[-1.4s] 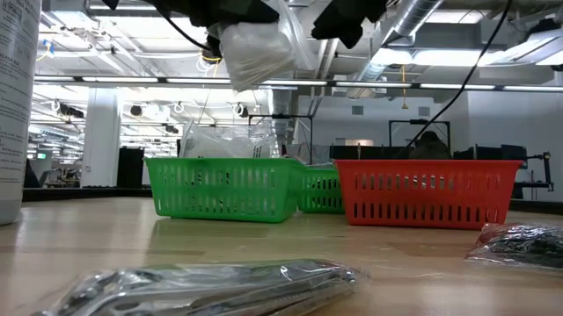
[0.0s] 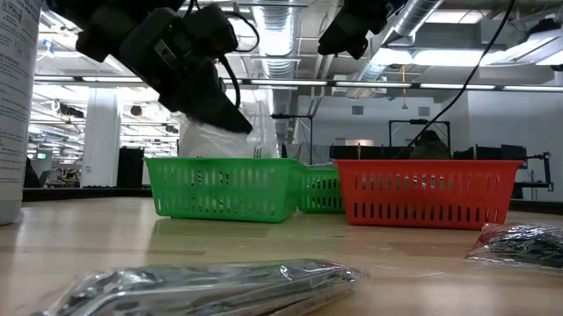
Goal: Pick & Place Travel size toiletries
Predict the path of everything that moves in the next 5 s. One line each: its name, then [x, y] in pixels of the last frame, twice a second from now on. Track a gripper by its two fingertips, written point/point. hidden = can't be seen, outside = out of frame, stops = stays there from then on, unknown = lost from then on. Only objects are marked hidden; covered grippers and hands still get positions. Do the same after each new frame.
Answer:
robot's left gripper: [251, 130]/[251, 130] [256, 135]/[256, 134] [264, 129]/[262, 122] [268, 68]/[269, 57] [266, 85]/[271, 79] [265, 90]/[271, 85] stops
robot's right gripper: [320, 47]/[319, 53] [323, 50]/[322, 57] [323, 50]/[322, 57] [323, 50]/[322, 57] [323, 50]/[322, 57] [319, 76]/[319, 79] [310, 137]/[311, 138] [309, 169]/[311, 169] [296, 182]/[301, 180] [299, 190]/[305, 186] [302, 205]/[307, 198]

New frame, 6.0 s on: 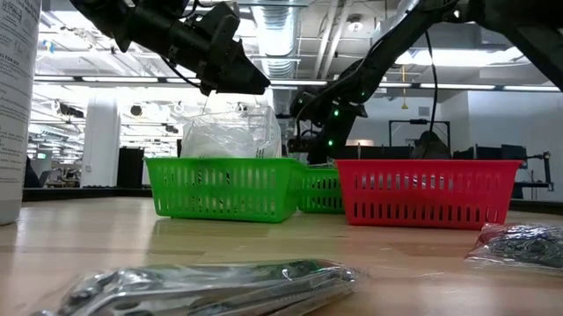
round mirror in clear bag: hidden hidden hidden [359, 142] [368, 134] [362, 154] [355, 173] stops
robot's left gripper: [265, 91]/[270, 85] [265, 91]/[270, 86] [264, 93]/[269, 88] [263, 95]/[268, 90] [263, 95]/[268, 90] [263, 95]/[268, 90] [263, 95]/[268, 91] [271, 77]/[273, 69] outside outside outside
robot's right gripper: [308, 198]/[308, 198] [321, 168]/[321, 168] [338, 142]/[338, 142] [354, 119]/[354, 119] [360, 109]/[360, 109] [357, 112]/[357, 112] [354, 110]/[353, 112] [355, 107]/[353, 110] [346, 109]/[345, 111] [343, 116]/[342, 117] [345, 120]/[346, 121]

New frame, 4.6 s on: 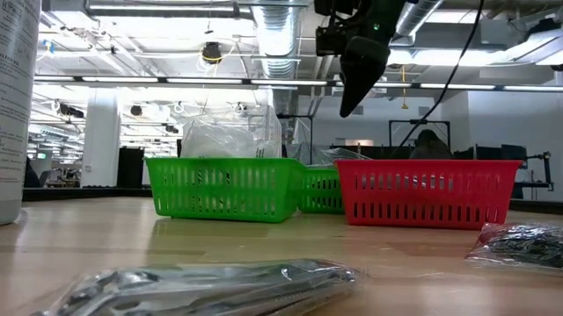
robot's left gripper: outside outside outside [271, 43]/[275, 7] [293, 137]/[305, 110] [287, 186]/[301, 165] [268, 190]/[282, 165] [269, 209]/[289, 181] [243, 274]/[265, 257] outside outside

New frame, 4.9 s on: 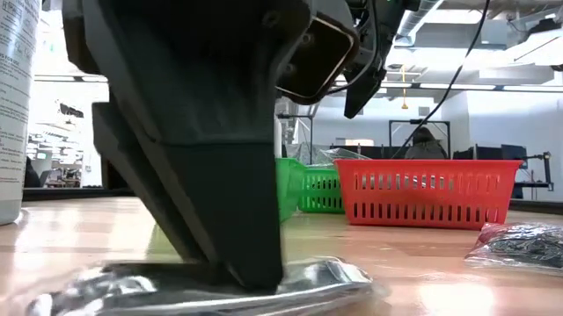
wrapped metal nail clipper: [199, 292] [216, 310] [216, 310] [216, 310] [216, 310] [238, 310] [238, 309] [253, 256] [268, 202] [277, 152] [266, 115]
robot's left gripper: outside outside [218, 204]/[222, 193] [182, 219]/[164, 144] [147, 313]/[106, 308] outside outside outside [191, 248]/[191, 248] [228, 120]/[230, 113] [222, 44]/[223, 38]

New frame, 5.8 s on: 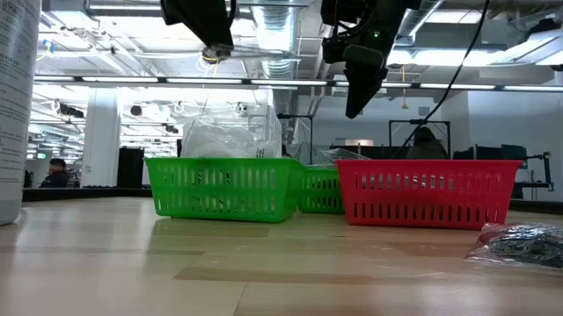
wrapped metal nail clipper: [247, 54] [239, 77] [229, 99] hidden hidden hidden hidden hidden hidden hidden hidden
robot's left gripper: [226, 55]/[227, 53] [216, 86]/[216, 85] [211, 98]/[211, 98] [209, 132]/[210, 132] [212, 153]/[212, 153] [219, 158]/[220, 157] [221, 156]/[224, 155] [228, 103]/[231, 98] [228, 88]/[229, 82] stops
robot's right gripper: [348, 118]/[350, 119] [348, 118]/[349, 119] [345, 117]/[347, 118] [341, 116]/[343, 117] [341, 115]/[343, 117] [341, 115]/[342, 117] [341, 116]/[343, 117] [364, 90]/[365, 93] [436, 57]/[434, 65] outside/[556, 17] outside

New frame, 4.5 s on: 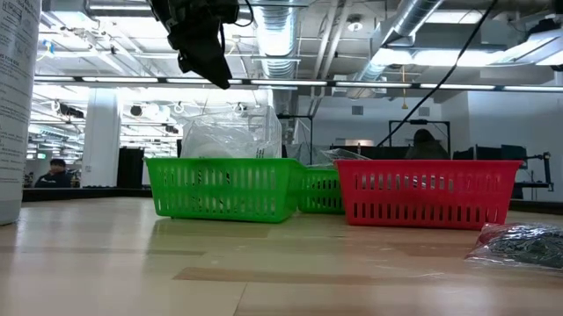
robot's left gripper: [228, 88]/[229, 81] [229, 87]/[231, 80] [230, 86]/[232, 79] [230, 82]/[231, 74] [232, 79]/[233, 71] [235, 77]/[236, 68] [226, 96]/[226, 89] [232, 92]/[233, 85] [234, 91]/[235, 84] [236, 89]/[236, 82] [238, 87]/[239, 79]
robot's right gripper: outside/[556, 17] outside outside outside outside outside outside outside outside outside outside

